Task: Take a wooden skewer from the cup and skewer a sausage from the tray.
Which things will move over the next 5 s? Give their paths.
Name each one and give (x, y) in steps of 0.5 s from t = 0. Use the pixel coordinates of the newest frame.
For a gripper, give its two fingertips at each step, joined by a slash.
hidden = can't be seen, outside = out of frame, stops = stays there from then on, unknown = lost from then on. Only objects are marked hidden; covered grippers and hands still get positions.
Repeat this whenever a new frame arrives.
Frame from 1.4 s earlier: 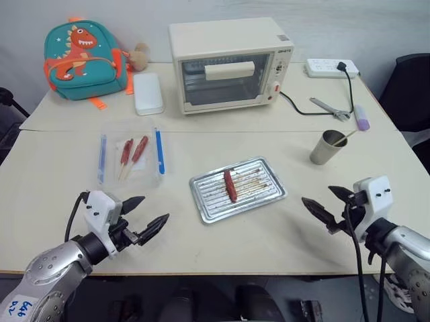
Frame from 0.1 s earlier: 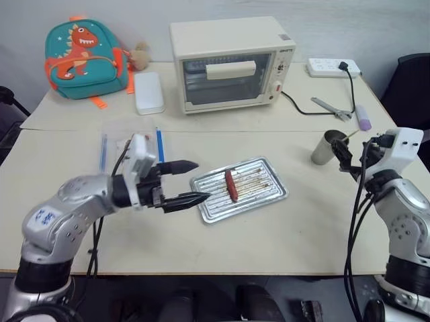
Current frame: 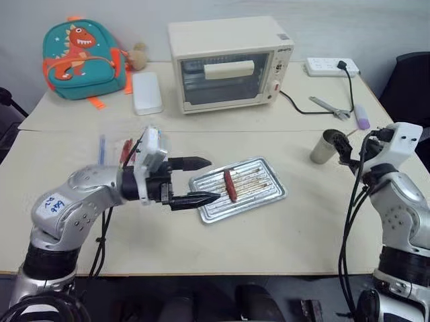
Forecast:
wooden skewer: (337, 143) (336, 142) (335, 141) (344, 99) (263, 117) (243, 119) (244, 117) (246, 116) (247, 114) (213, 128) (172, 151)
left gripper: (212, 163)/(221, 196) (218, 161)/(227, 195) (224, 160)/(232, 195) (224, 143)/(237, 176) (228, 113)/(250, 140) (235, 113)/(259, 138) (238, 117)/(251, 129) (241, 118)/(247, 122) (243, 115)/(246, 118) (207, 129)/(210, 132) (164, 153)/(165, 157)
right gripper: (332, 136)/(345, 134) (336, 133)/(346, 128) (339, 130)/(348, 123) (361, 78)/(365, 71) (275, 95)/(279, 91) (259, 94)/(263, 91) (261, 93)/(264, 90) (263, 93)/(266, 89) (265, 94)/(266, 88) (253, 128)/(261, 118) (234, 174)/(248, 161)

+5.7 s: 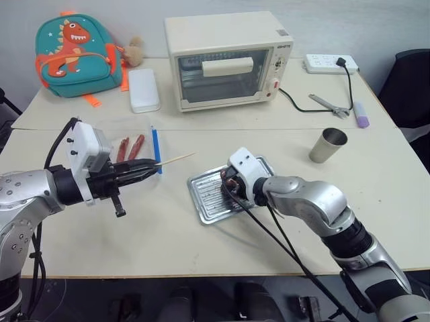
wooden skewer: (169, 161) (170, 158) (170, 157) (177, 163) (195, 176) (206, 181) (207, 182) (208, 181) (207, 179) stops
red sausage: (228, 185) (228, 185) (229, 185) (236, 186) (253, 187) (263, 187) stops
left gripper: (160, 162)/(161, 166) (160, 159)/(162, 163) (160, 158)/(162, 163) (167, 163)/(168, 168) (182, 174)/(182, 179) (192, 178)/(192, 183) (193, 178)/(193, 184) (194, 178)/(194, 183) (193, 176)/(193, 181) stops
right gripper: (222, 188)/(234, 179) (223, 187)/(234, 182) (224, 187)/(232, 183) (229, 188)/(235, 183) (240, 190)/(243, 181) (246, 191)/(247, 179) (245, 191)/(248, 179) (247, 188)/(249, 177) stops

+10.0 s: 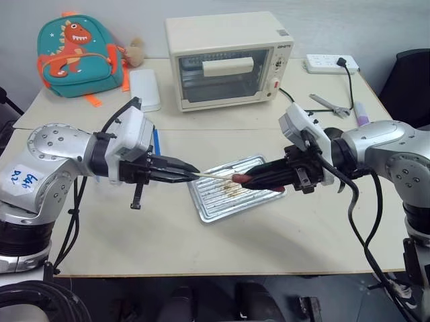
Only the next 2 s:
wooden skewer: (214, 176) (184, 170) (143, 157) (114, 148) (132, 158)
red sausage: (259, 184) (214, 170) (160, 148) (120, 133) (132, 147)
left gripper: (200, 172)/(199, 178) (172, 170)/(173, 174) (134, 162)/(137, 165) (103, 155)/(110, 156) (99, 148)/(116, 152)
right gripper: (241, 186)/(245, 174) (236, 179)/(242, 161) (233, 165)/(241, 140) (229, 153)/(240, 123) (226, 150)/(238, 122)

